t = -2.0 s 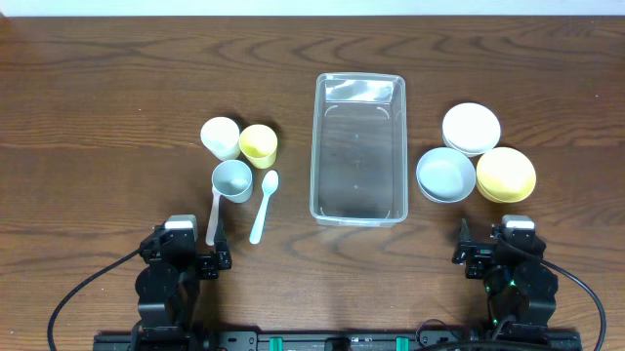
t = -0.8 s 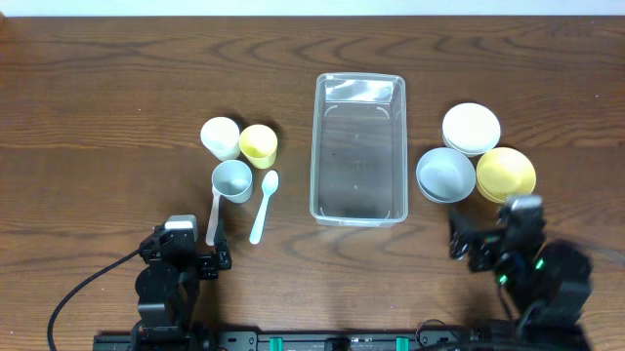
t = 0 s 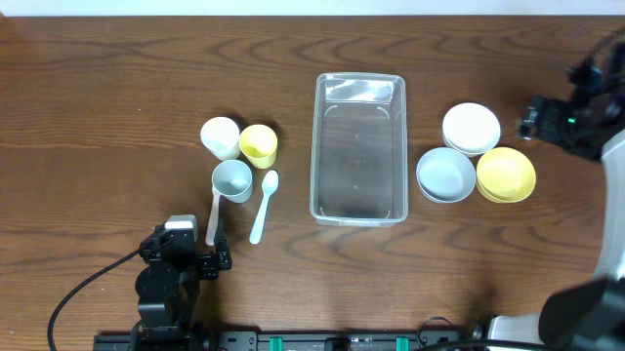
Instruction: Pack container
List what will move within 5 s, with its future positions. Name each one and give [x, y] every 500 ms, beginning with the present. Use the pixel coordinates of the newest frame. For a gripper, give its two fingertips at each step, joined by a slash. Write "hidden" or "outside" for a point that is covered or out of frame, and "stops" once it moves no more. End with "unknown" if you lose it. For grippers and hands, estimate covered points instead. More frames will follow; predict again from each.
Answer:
yellow bowl: [506, 175] [506, 175] [506, 175] [530, 142] [454, 113] [376, 103] [350, 109] [357, 124] stops
white bowl: [471, 130] [471, 130] [471, 130] [469, 128] [468, 127] [468, 127] [468, 127] [468, 127] [468, 127] [467, 127] [472, 99]
robot's right gripper: [525, 128]/[577, 148] [523, 160]/[560, 181] [511, 182]/[530, 193] [554, 174]/[554, 174] [475, 119]/[475, 119] [385, 94]/[385, 94] [369, 102]/[377, 102] [469, 62]/[499, 71] [498, 121]/[522, 133] [487, 137]/[489, 138] [502, 119]/[502, 119]

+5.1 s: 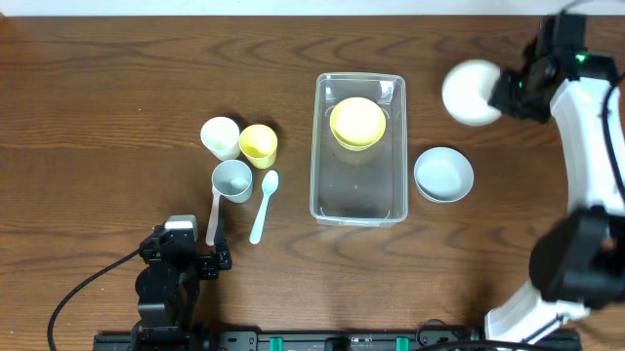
white bowl: [474, 93] [353, 88] [357, 103] [357, 121] stops
grey-blue bowl: [443, 175] [443, 175] [443, 175] [443, 175] [443, 175] [422, 151] [400, 128] [378, 105] [370, 111] [362, 116] [357, 119]
robot's right gripper: [501, 97]/[501, 97] [381, 92]/[381, 92] [382, 102]/[386, 103] [416, 79]/[426, 81] [461, 150]/[487, 159] [457, 181]/[460, 183] [470, 144]/[470, 144] [403, 110]/[403, 110] [386, 98]/[386, 98] [373, 108]/[388, 111] [414, 81]/[450, 90]

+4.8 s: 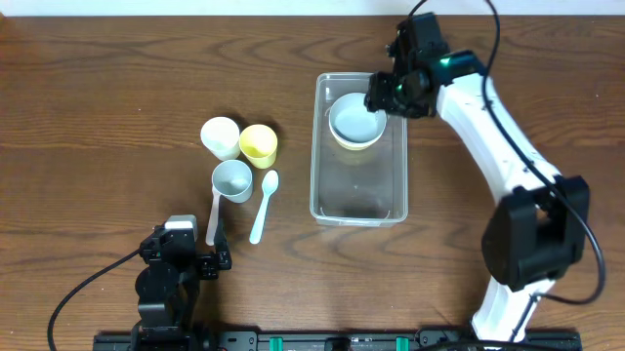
grey-blue cup: [232, 181] [232, 181] [232, 181] [232, 181] [232, 181] [232, 181] [232, 182] [233, 174] [291, 157] [332, 154] [334, 156]
robot's left gripper: [169, 222]/[220, 221] [169, 221]/[220, 221] [180, 222]/[229, 223] [158, 194]/[212, 188] [194, 197]/[239, 188] [188, 188]/[226, 181] [206, 183]/[213, 182] [212, 187]/[213, 187] [286, 139]/[287, 139] [316, 148]/[317, 148] [308, 137]/[329, 147]
robot's right gripper: [369, 98]/[395, 102] [518, 100]/[568, 131] [541, 116]/[589, 152] stops

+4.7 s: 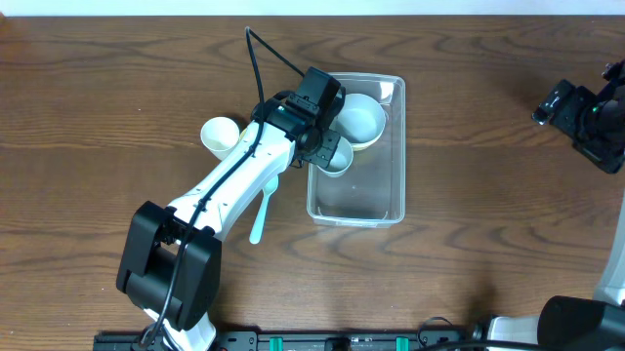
white cup: [222, 138] [222, 138] [222, 138] [222, 138] [228, 138] [217, 105] [313, 132] [324, 145] [329, 151] stops
robot's left gripper: [318, 145]/[319, 145] [299, 121]/[327, 134] [217, 128]/[246, 130] [189, 130]/[214, 127] [214, 142]/[215, 142] [202, 107]/[203, 107] [300, 125]/[301, 125] [310, 137]/[311, 138] [298, 123]/[324, 134] [225, 116]/[255, 116] [241, 147]/[248, 147]

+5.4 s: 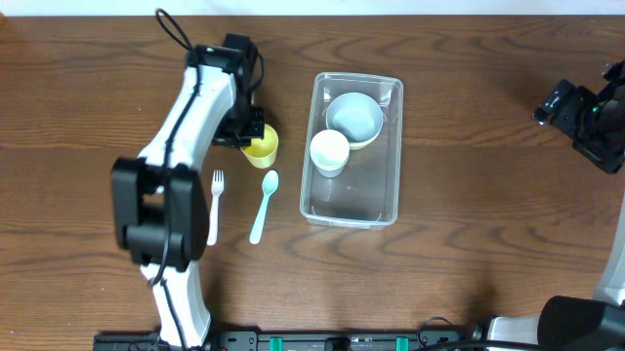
yellow cup: [259, 146] [314, 125] [330, 148] [330, 147] [330, 146] [330, 146] [330, 146] hidden hidden hidden hidden
white plastic fork: [215, 208] [215, 208] hidden hidden [215, 208] [214, 210] [214, 213] [264, 195] [327, 173] [356, 170] [357, 193]
robot's left gripper: [242, 145]/[243, 145] [300, 118]/[301, 119] [307, 140]/[320, 146] [259, 107]/[309, 122] [185, 154]/[234, 154] [196, 203]/[231, 202] [214, 212]/[215, 212] [214, 153]/[216, 153] [331, 159]/[333, 159] [357, 169]/[358, 170] [343, 173]/[365, 179]

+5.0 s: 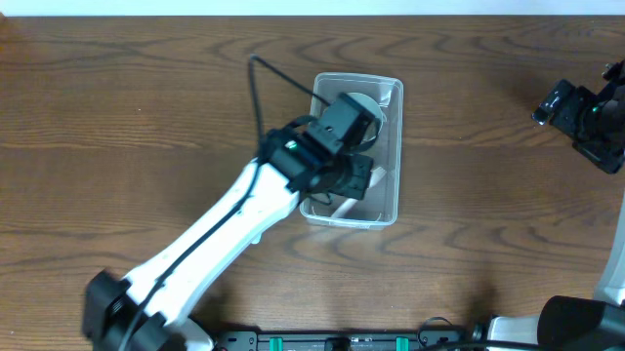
white plastic fork: [357, 193] [342, 181] stops
mint plastic spoon: [264, 207] [264, 207] [263, 207] [258, 205] [282, 190] [345, 168] [355, 186] stops
robot's left gripper: [343, 173]/[365, 179] [235, 171]/[265, 171] [241, 202]/[266, 207] [256, 207]/[258, 207] [265, 161]/[267, 162] [358, 165]/[359, 165] [345, 171]/[370, 180] [214, 138]/[261, 138] [157, 139]/[213, 129] [156, 138]/[213, 128] [128, 143]/[191, 135]

